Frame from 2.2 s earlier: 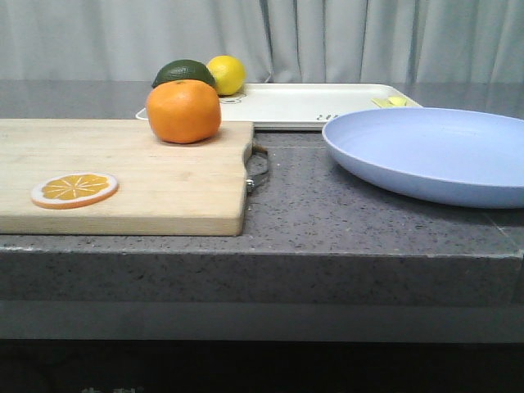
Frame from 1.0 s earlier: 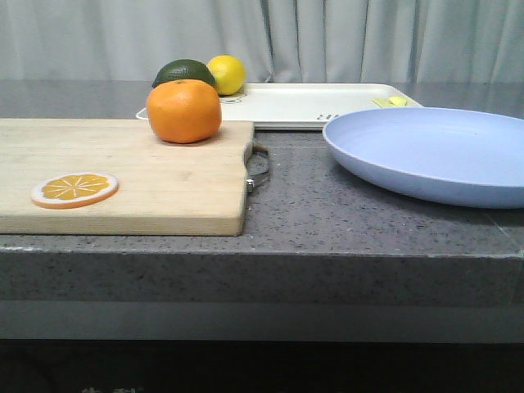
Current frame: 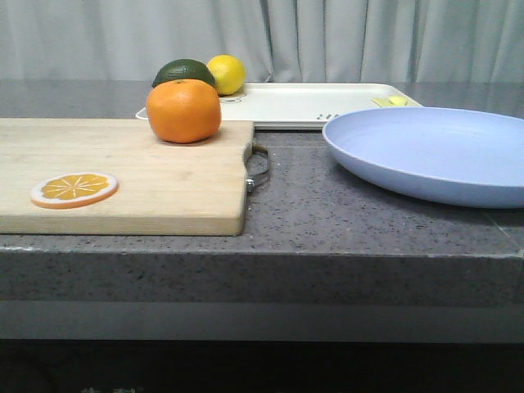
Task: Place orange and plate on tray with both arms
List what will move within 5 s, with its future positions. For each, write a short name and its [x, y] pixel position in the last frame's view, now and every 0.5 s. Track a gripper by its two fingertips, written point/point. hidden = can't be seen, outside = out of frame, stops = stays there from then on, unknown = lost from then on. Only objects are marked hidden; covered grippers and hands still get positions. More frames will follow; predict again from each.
whole orange: [183, 111] [183, 111] [183, 111] [183, 111] [183, 111] [183, 111] [202, 91] [323, 109] [447, 131] [453, 132] [453, 131]
robot's left gripper: outside outside outside outside [131, 19]/[188, 24] [176, 96]/[225, 106] [196, 97]/[238, 106] [365, 83]/[419, 93] [432, 122]/[502, 140] outside outside

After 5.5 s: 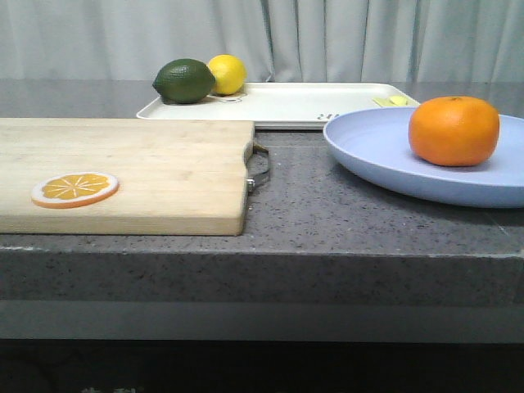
whole orange: [454, 131] [448, 130] [431, 102] [412, 67] [343, 34] [292, 59] [293, 77] [293, 83] stops
light blue plate: [463, 156] [457, 156] [441, 127] [422, 91] [351, 55] [296, 76] [297, 92] [298, 97] stops
robot's right gripper: outside outside outside outside [433, 42]/[437, 46] [378, 80]/[382, 83] [377, 94]/[381, 97] [368, 86]/[389, 103] [398, 28]/[428, 43] outside outside

